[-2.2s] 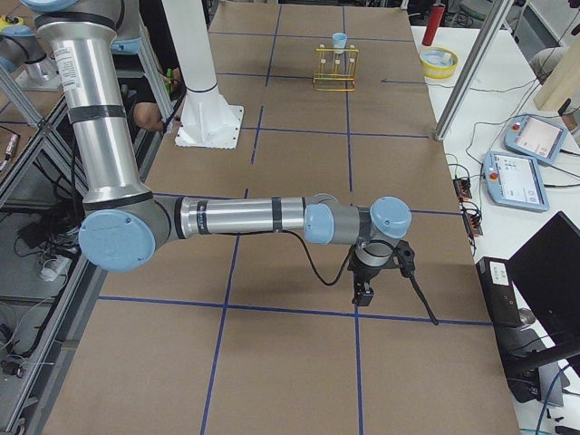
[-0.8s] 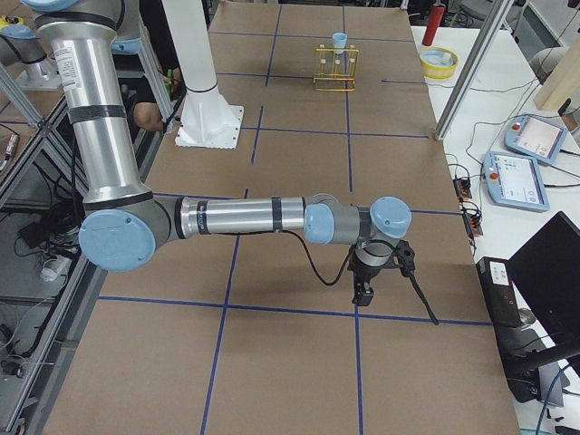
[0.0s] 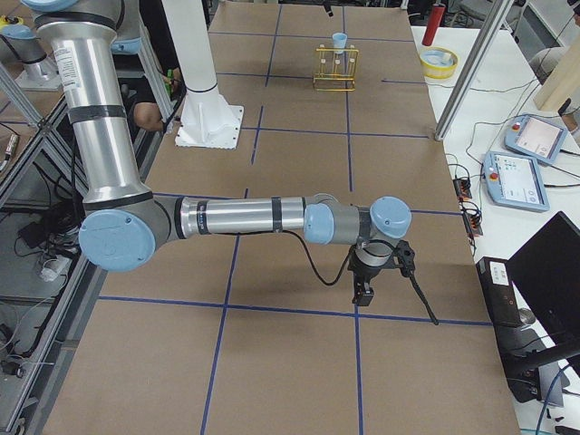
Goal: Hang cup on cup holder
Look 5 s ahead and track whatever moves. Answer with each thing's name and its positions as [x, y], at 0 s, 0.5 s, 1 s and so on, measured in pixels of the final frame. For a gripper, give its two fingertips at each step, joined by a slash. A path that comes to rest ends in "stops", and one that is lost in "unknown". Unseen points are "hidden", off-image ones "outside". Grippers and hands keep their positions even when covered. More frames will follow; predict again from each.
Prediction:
robot's left gripper: [328, 11]/[330, 21] [322, 31]/[327, 39] [322, 36]/[329, 43] [323, 36]/[331, 43] [325, 39]/[333, 46] [328, 39]/[336, 46] [331, 40]/[339, 48] [332, 43]/[340, 50] stops

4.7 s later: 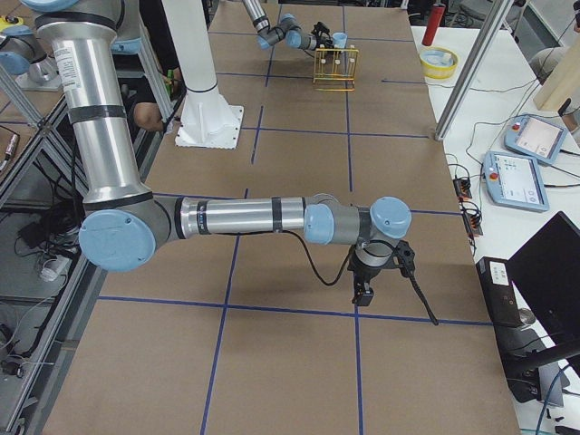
light blue cup: [339, 43] [339, 42] [341, 42] [341, 40] hidden hidden hidden hidden hidden [324, 3] [322, 7]
robot's left gripper: [331, 46]/[339, 54] [333, 44]/[341, 52] [335, 43]/[343, 50] [335, 43]/[344, 50] [342, 37]/[349, 42] [346, 19]/[352, 22] [342, 4]/[347, 1] [337, 8]/outside [331, 14]/[337, 0] [324, 15]/[330, 1] [323, 11]/outside

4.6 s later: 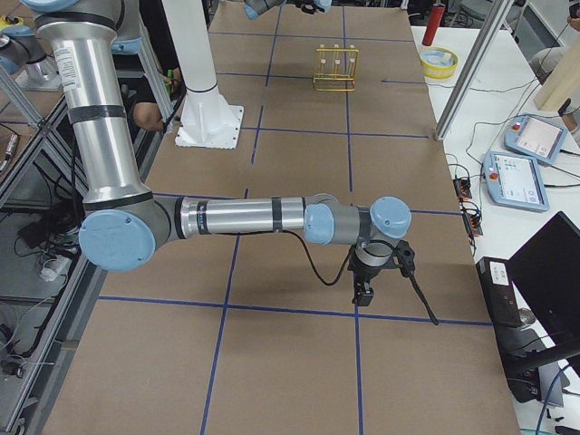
light blue cup: [324, 3] [321, 7] [319, 12] [319, 18] [320, 26] [322, 29] [325, 31] [329, 35] [327, 41] [325, 47] [323, 53]
robot's left gripper: [324, 14]/[330, 0] [323, 11]/[327, 0] [320, 17]/[323, 8] [322, 25]/[323, 18] [322, 32]/[323, 25] [323, 34]/[324, 26] [328, 37]/[329, 29] [331, 41]/[332, 33] [331, 43]/[332, 34] [329, 44]/[331, 32] [330, 37]/[333, 25]

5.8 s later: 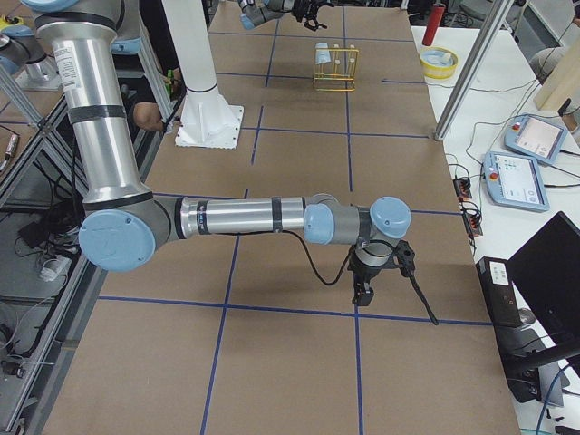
robot's left gripper: [327, 30]/[333, 11] [329, 24]/[337, 6] [335, 15]/[343, 4] [342, 1]/outside outside outside/[334, 1] outside outside outside stops

